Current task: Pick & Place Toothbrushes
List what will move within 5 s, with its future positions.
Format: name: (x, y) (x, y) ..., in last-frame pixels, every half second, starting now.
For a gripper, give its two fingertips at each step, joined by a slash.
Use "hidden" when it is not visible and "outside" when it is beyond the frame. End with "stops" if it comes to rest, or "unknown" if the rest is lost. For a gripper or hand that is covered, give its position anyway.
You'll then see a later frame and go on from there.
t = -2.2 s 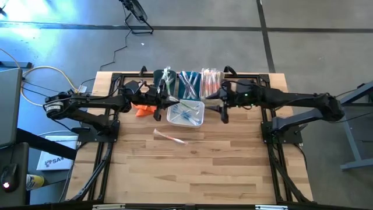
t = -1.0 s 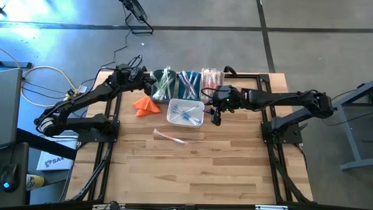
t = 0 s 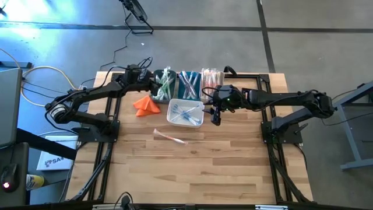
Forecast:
robot's left gripper: (161, 83)/(163, 85) (161, 79)/(164, 82) (163, 71)/(166, 75) (163, 68)/(166, 72) (165, 71)/(168, 75) (167, 84)/(169, 88) (161, 107)/(162, 113) (160, 119)/(160, 125) (161, 121)/(160, 127) (162, 126)/(161, 132) (162, 127)/(162, 132)

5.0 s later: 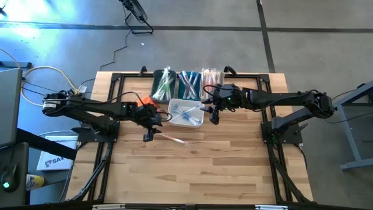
orange wrapped toothbrush: (171, 138) (171, 138) (171, 138) (171, 138) (171, 138) (170, 138) (170, 137) (170, 138) (172, 140) (175, 140) (185, 111)
robot's left gripper: (162, 127)/(162, 132) (162, 127)/(161, 133) (162, 127)/(161, 133) (161, 127)/(161, 133) (162, 131)/(161, 136) (161, 133)/(161, 139) (161, 135)/(161, 140) (160, 139)/(160, 139) (160, 139)/(160, 140) (164, 138)/(164, 138) (172, 110)/(172, 110)
robot's right gripper: (201, 108)/(202, 103) (201, 108)/(202, 103) (201, 108)/(202, 103) (201, 108)/(202, 103) (201, 108)/(202, 103) (201, 108)/(202, 103) (201, 108)/(202, 103) (201, 108)/(202, 103) (201, 109)/(202, 104) (204, 113)/(204, 108) (211, 115)/(211, 110)

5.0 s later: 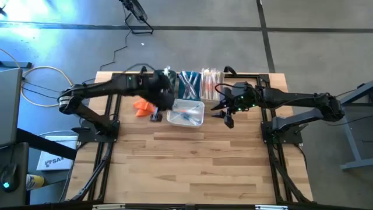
orange wrapped toothbrush: (185, 111) (196, 78) (203, 75) (204, 76) (202, 76) stops
robot's left gripper: (172, 110)/(172, 110) (184, 83)/(184, 83) (193, 81)/(193, 81) (192, 80)/(192, 80) (192, 83)/(192, 83) (191, 83)/(191, 83) (191, 82)/(191, 82) (190, 82)/(190, 82) (189, 84)/(189, 84) (191, 83)/(190, 84) (192, 82)/(191, 86)
robot's right gripper: (211, 115)/(211, 110) (213, 117)/(213, 112) (207, 103)/(208, 98) (198, 98)/(200, 93) (196, 85)/(198, 80) (196, 82)/(198, 78) stops

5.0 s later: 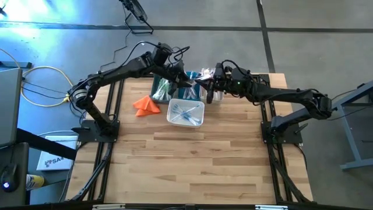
orange wrapped toothbrush: (202, 78) (205, 79) (209, 81) (212, 82) stops
robot's left gripper: (192, 82)/(191, 86) (188, 80)/(187, 83) (181, 88)/(179, 91) (172, 91)/(171, 95) (169, 92)/(168, 96) (169, 92)/(168, 96) (169, 92)/(168, 96) (169, 92)/(168, 96) (170, 96)/(170, 96) (170, 99)/(170, 100) (169, 111)/(169, 112)
robot's right gripper: (196, 80)/(196, 78) (199, 79)/(200, 78) (210, 78)/(211, 77) (212, 84)/(213, 84) (211, 89)/(214, 87) (212, 82)/(217, 78) (209, 84)/(210, 83) (201, 87)/(201, 87) (198, 94)/(198, 94) (197, 99)/(197, 99) (198, 104)/(198, 104)

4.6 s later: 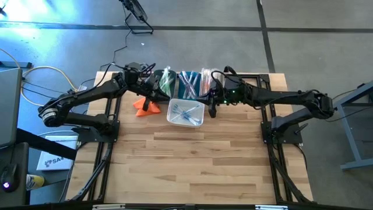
robot's left gripper: (170, 98)/(170, 99) (167, 112)/(166, 114) (149, 112)/(149, 114) (134, 110)/(133, 111) (134, 109)/(134, 111) (134, 110)/(134, 111) (134, 110)/(134, 112) (134, 111)/(134, 112) (142, 112)/(142, 114) (146, 115)/(146, 116) (148, 115)/(148, 116)
robot's right gripper: (196, 99)/(196, 99) (199, 104)/(199, 104) (206, 109)/(206, 109) (214, 109)/(214, 109) (226, 104)/(226, 104) (240, 103)/(240, 103) (252, 104)/(252, 104) (248, 106)/(248, 105) (240, 114)/(240, 114) (235, 119)/(235, 119) (234, 117)/(235, 117)

